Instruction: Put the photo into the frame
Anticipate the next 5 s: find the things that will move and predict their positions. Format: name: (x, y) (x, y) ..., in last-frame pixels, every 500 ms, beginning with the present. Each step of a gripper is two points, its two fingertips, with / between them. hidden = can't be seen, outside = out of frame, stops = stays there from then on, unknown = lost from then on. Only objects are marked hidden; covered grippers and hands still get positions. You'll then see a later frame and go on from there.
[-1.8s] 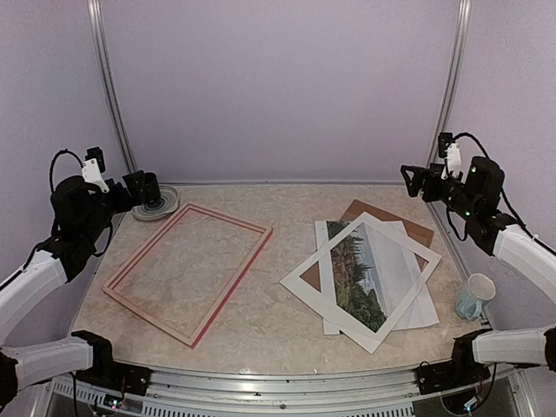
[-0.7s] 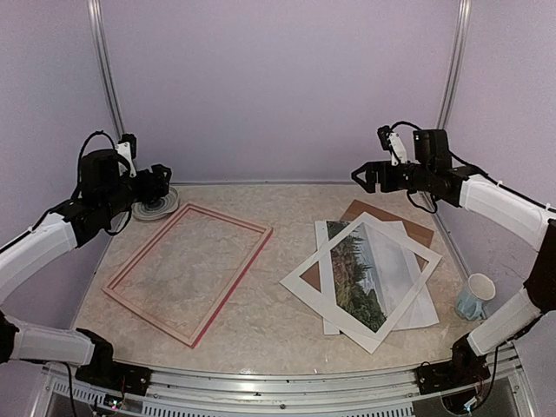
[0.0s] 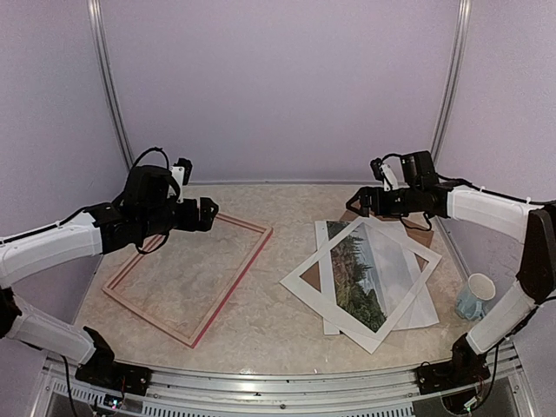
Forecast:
pink wooden picture frame: (189, 264) (189, 264) (189, 264) (189, 264) (189, 264) (189, 264) (189, 264) (192, 262) (198, 261) stops
robot's left gripper: (184, 205)/(217, 208) (182, 218)/(215, 217) (209, 237)/(241, 243) (215, 254)/(246, 262) (223, 271)/(246, 278) (231, 278)/(246, 284) (233, 280)/(241, 283) (238, 273)/(245, 274) (246, 266)/(254, 267) (248, 268)/(258, 269) (261, 246)/(286, 249)
robot's right gripper: (347, 205)/(371, 208) (356, 201)/(382, 206) (351, 207)/(375, 212) (349, 212)/(372, 218) (348, 211)/(370, 218) (346, 215)/(368, 222) (346, 215)/(368, 222) (347, 218)/(370, 225) (353, 225)/(378, 232) (355, 227)/(380, 233) (371, 235)/(397, 245)

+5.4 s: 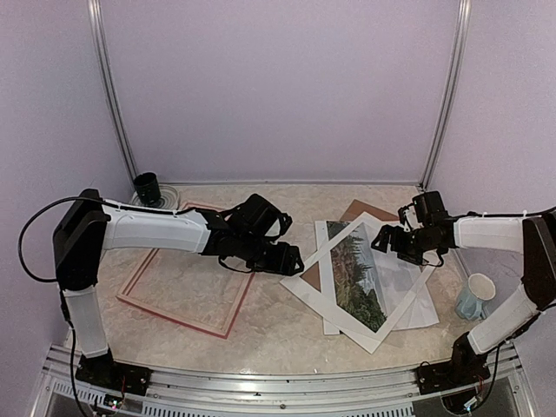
clear plastic sheet: (362, 274) (362, 274) (362, 274) (362, 274) (362, 274) (362, 274) (362, 274) (361, 274) (359, 272) (352, 270) (333, 268)
robot's left gripper: (280, 267)/(303, 268) (286, 287)/(308, 286) (284, 300)/(306, 297) (289, 303)/(310, 298) (292, 304)/(310, 296) (298, 300)/(312, 293) (305, 295)/(315, 288) (307, 297)/(309, 296) (306, 296)/(306, 296) (299, 283)/(299, 283) (276, 274)/(276, 274)

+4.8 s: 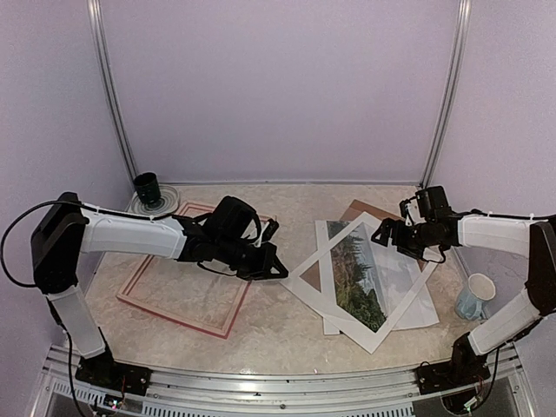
pink wooden picture frame: (202, 261) (202, 261) (202, 261) (202, 261) (202, 261) (202, 261) (202, 261) (202, 261) (202, 261) (210, 260) (213, 261)
clear plastic sheet: (344, 268) (310, 268) (286, 268) (268, 267) (259, 266) (250, 265) (246, 265) (246, 265) (246, 265) (250, 264) (254, 264)
robot's left gripper: (286, 275)/(286, 275) (250, 280)/(250, 280) (221, 287)/(221, 287) (202, 288)/(202, 288) (189, 287)/(190, 287) (169, 281)/(185, 279) (140, 256)/(166, 244) (136, 251)/(161, 234) (138, 259)/(162, 244) (147, 258)/(169, 242) (145, 259)/(167, 242)
robot's right gripper: (372, 238)/(397, 249) (366, 243)/(391, 253) (352, 246)/(377, 256) (335, 246)/(360, 254) (306, 249)/(331, 256) (297, 251)/(322, 259) (293, 250)/(317, 258) (289, 241)/(314, 250) (289, 242)/(313, 250) (287, 239)/(312, 246) (292, 233)/(318, 240)

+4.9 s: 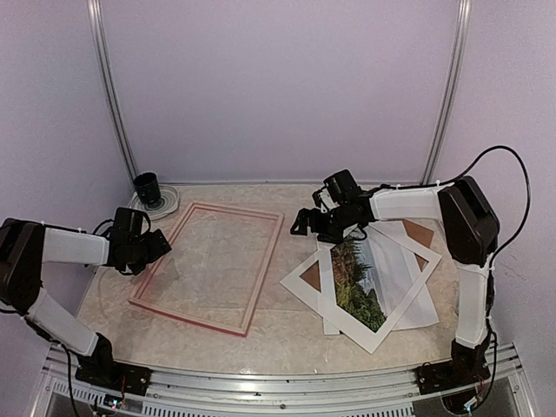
robot's left gripper: (146, 261)/(168, 244) (150, 254)/(174, 238) (141, 256)/(165, 239) (142, 258)/(163, 240) (153, 255)/(172, 239) (156, 256)/(174, 241) (158, 257)/(175, 242) (158, 262)/(175, 247) stops
robot's right gripper: (292, 232)/(318, 239) (291, 236)/(317, 244) (289, 235)/(315, 245) (289, 233)/(312, 245) (291, 234)/(309, 247) (293, 241)/(305, 254) (292, 245)/(299, 257) (293, 247)/(298, 256) (293, 252)/(296, 258) (295, 255)/(295, 256) (294, 249)/(294, 249)

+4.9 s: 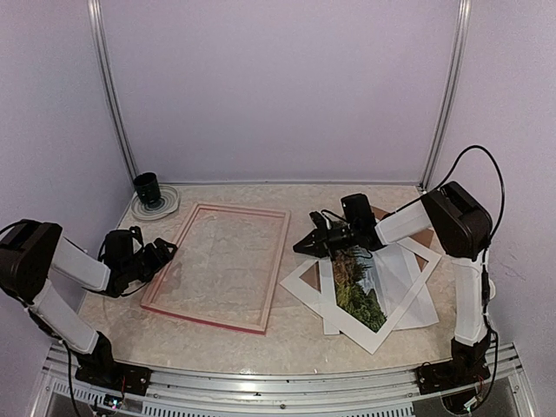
clear plastic sheet: (257, 262) (254, 259) (251, 256) (249, 251) (245, 246) (240, 242) (235, 242) (233, 246) (232, 248) stops
robot's right gripper: (294, 250)/(294, 250) (286, 246)/(286, 246) (283, 240)/(283, 240) (280, 233)/(280, 233) (276, 222)/(276, 222) (266, 213)/(266, 213) (260, 220)/(260, 221) (255, 229)/(255, 229) (254, 227)/(254, 227) (252, 226)/(252, 226) (252, 234)/(252, 234)

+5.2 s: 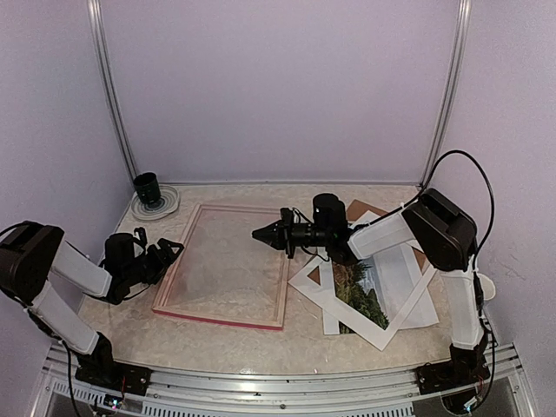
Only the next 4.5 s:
clear plastic sheet: (231, 254) (231, 254) (232, 256) (233, 256) (232, 258) (231, 258) (230, 257) (231, 253) (232, 246) (230, 228)
robot's right gripper: (253, 236)/(253, 236) (254, 236)/(254, 237) (253, 241)/(253, 241) (255, 240)/(255, 240) (255, 243)/(255, 243) (253, 245)/(253, 245) (253, 247)/(253, 247) (253, 243)/(253, 243) (257, 222)/(257, 222) (248, 189)/(248, 189)

